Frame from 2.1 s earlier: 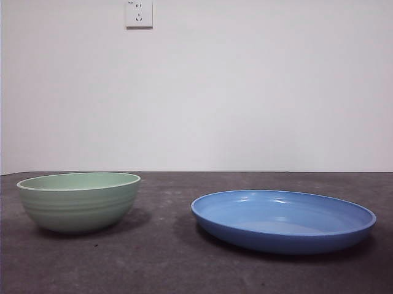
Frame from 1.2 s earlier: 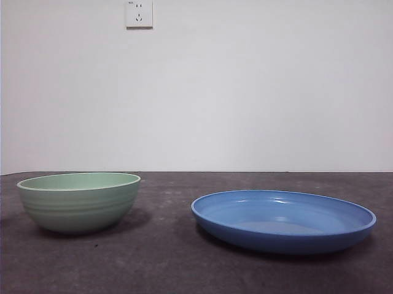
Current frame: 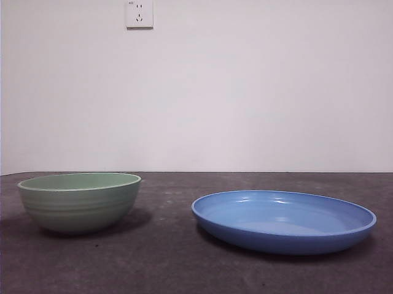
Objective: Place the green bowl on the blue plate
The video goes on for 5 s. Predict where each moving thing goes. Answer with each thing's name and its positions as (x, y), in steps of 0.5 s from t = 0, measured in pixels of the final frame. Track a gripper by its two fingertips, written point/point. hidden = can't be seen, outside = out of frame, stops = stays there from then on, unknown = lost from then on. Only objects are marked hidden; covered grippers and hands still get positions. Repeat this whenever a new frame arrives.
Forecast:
green bowl: (79, 203) (79, 203) (79, 203) (79, 203) (79, 203) (79, 203) (79, 203) (77, 203) (95, 175) (140, 142) (225, 147)
left gripper: outside outside outside (0, 81)/(48, 55) (1, 136)/(60, 110) (4, 188)/(68, 167) (16, 204)/(62, 189) (28, 203)/(47, 196) (49, 172)/(58, 168) (93, 139)/(100, 135) (177, 146)/(183, 143)

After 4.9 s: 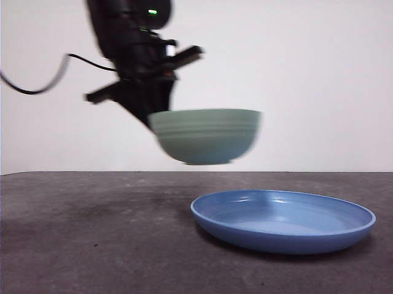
green bowl: (205, 137) (275, 173) (277, 201) stops
left gripper: (158, 136)/(165, 133) (224, 170)/(230, 167) (221, 189)/(236, 184) (202, 150)/(252, 134) (180, 61)/(240, 29) outside outside outside outside outside outside
right gripper: outside outside outside outside outside outside outside outside outside (351, 78)/(392, 110) (346, 135)/(391, 169)

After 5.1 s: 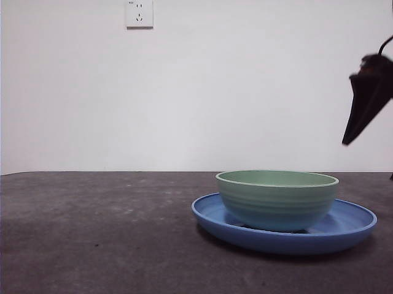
green bowl: (277, 202) (277, 202) (277, 201) (285, 199) (248, 168) (177, 183) (177, 196) (177, 201) stops
blue plate: (284, 222) (284, 222) (284, 222) (287, 221) (251, 186) (177, 207) (177, 218) (177, 222) stops
right gripper: (345, 145)/(391, 179) (336, 188)/(365, 214) (333, 205)/(346, 217) (342, 222)/(347, 225) (307, 183)/(312, 186) (245, 200)/(250, 203) (240, 206)/(250, 212) (237, 151)/(269, 176) (265, 59)/(316, 84) outside outside

